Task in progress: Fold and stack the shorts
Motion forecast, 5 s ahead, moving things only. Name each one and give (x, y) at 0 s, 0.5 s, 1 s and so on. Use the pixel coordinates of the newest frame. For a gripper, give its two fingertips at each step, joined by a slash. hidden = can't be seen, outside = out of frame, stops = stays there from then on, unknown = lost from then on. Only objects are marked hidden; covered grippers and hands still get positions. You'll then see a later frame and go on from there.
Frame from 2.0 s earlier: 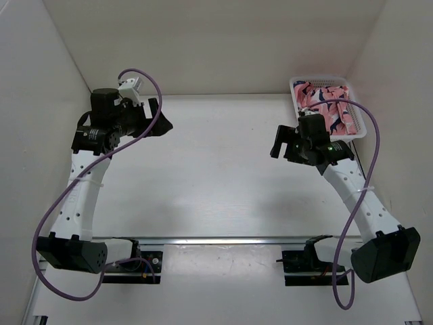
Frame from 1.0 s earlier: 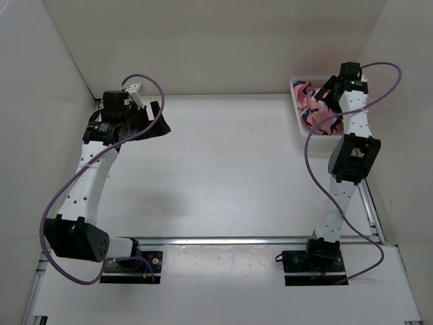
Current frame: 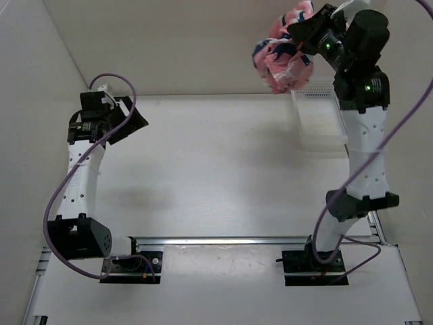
pink shark-print shorts: (285, 51) (216, 139) (199, 157) (199, 158) (208, 155) (214, 158) (215, 157) (216, 149) (217, 146) (216, 150) (216, 150)
robot's left gripper: (128, 134)/(147, 123) (120, 135)/(137, 122) (131, 182)/(148, 167) (141, 188)/(147, 182) (138, 185)/(148, 175) (140, 197)/(151, 185) (148, 209)/(155, 201) (150, 188)/(150, 188) (149, 177)/(164, 166) (135, 168)/(141, 163) (151, 205)/(160, 198)
robot's right gripper: (290, 26)/(290, 26) (250, 110)/(268, 115) (250, 177)/(265, 183) (229, 205)/(240, 213) (252, 197)/(252, 197) (272, 191)/(283, 202) (265, 200)/(272, 208) (269, 189)/(269, 189) (272, 186)/(272, 186) stops

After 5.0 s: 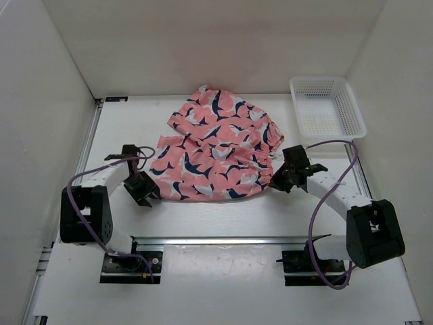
pink shark-print shorts: (216, 150) (217, 148) (217, 148) (217, 149) (217, 149) (217, 149) (221, 142) (210, 128) (196, 128) (199, 173) (191, 182)
robot's left gripper: (151, 205)/(160, 198) (155, 184)/(162, 178) (153, 182)/(163, 176) (135, 155)/(154, 144) (145, 206)/(161, 195) (155, 200)/(164, 193) (159, 176)/(159, 176) (122, 100)/(122, 100) (52, 93)/(52, 93) (116, 83)/(116, 83) (139, 116)/(139, 116)
robot's right gripper: (270, 184)/(270, 184) (271, 185)/(271, 185) (271, 186)/(271, 186) (272, 182)/(272, 182) (273, 183)/(273, 183) (273, 183)/(273, 183) (273, 179)/(273, 179) (275, 118)/(275, 118) (327, 104)/(327, 104) (290, 117)/(290, 117) (273, 137)/(273, 137)

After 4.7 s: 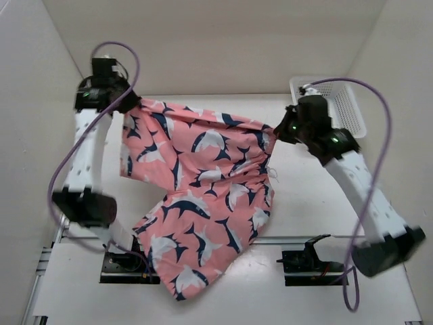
pink shark-print shorts: (200, 190) (186, 177) (177, 170) (179, 171) (187, 180) (194, 189) (194, 189) (194, 188) (193, 188) (192, 188) (195, 183)
robot's left gripper: (138, 102)/(138, 102) (134, 100)/(134, 100) (133, 113)/(133, 113) (133, 116)/(133, 116) (141, 119)/(141, 119) (156, 123)/(156, 123) (155, 124)/(155, 124) (154, 120)/(154, 120) (151, 113)/(151, 113) stops
robot's right gripper: (276, 130)/(276, 130) (268, 122)/(268, 122) (232, 127)/(243, 129) (234, 157)/(242, 157) (255, 185)/(255, 185) (251, 158)/(266, 161) (247, 131)/(259, 135) (239, 136)/(252, 137) (240, 135)/(246, 135) (236, 139)/(242, 139) (244, 143)/(244, 143)

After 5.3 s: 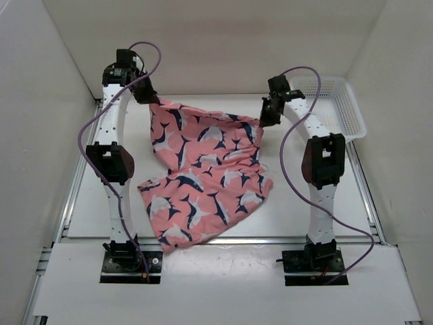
pink shark-print shorts: (203, 173) (213, 158) (221, 179) (219, 186) (219, 186) (219, 181) (222, 167) (217, 172) (215, 172) (221, 175) (220, 174)
robot's left gripper: (158, 101)/(158, 101) (161, 103)/(161, 103) (179, 187)/(179, 187) (168, 219)/(183, 211) (169, 234)/(187, 222) (181, 223)/(181, 223) (178, 192)/(178, 192) (174, 203)/(174, 203) (173, 203)/(173, 203) (163, 204)/(181, 194) (169, 181)/(169, 181)
robot's right gripper: (260, 126)/(260, 126) (270, 116)/(270, 116) (287, 164)/(287, 164) (288, 170)/(300, 176) (276, 181)/(284, 191) (278, 175)/(278, 175) (273, 128)/(273, 128) (279, 175)/(291, 184) (275, 167)/(278, 168) (290, 167)/(291, 168) (285, 154)/(285, 155)

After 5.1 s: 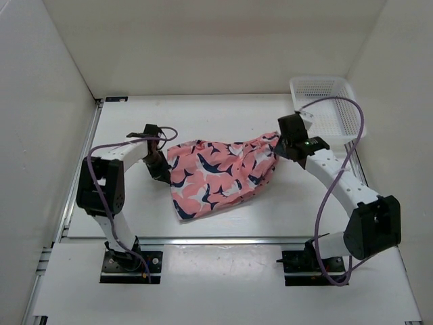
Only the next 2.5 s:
pink shark-print shorts: (219, 174) (203, 178) (197, 181) (196, 181) (197, 181) (206, 165)
robot's left gripper: (170, 182)/(170, 182) (171, 181)/(171, 181) (167, 178)/(168, 177) (164, 151)/(164, 151) (176, 173)/(176, 173) (191, 152)/(191, 152)
robot's right gripper: (279, 149)/(280, 150) (199, 158)/(200, 158) (171, 177)/(187, 166) (210, 157)/(211, 157) (217, 182)/(217, 182) (227, 166)/(231, 167)

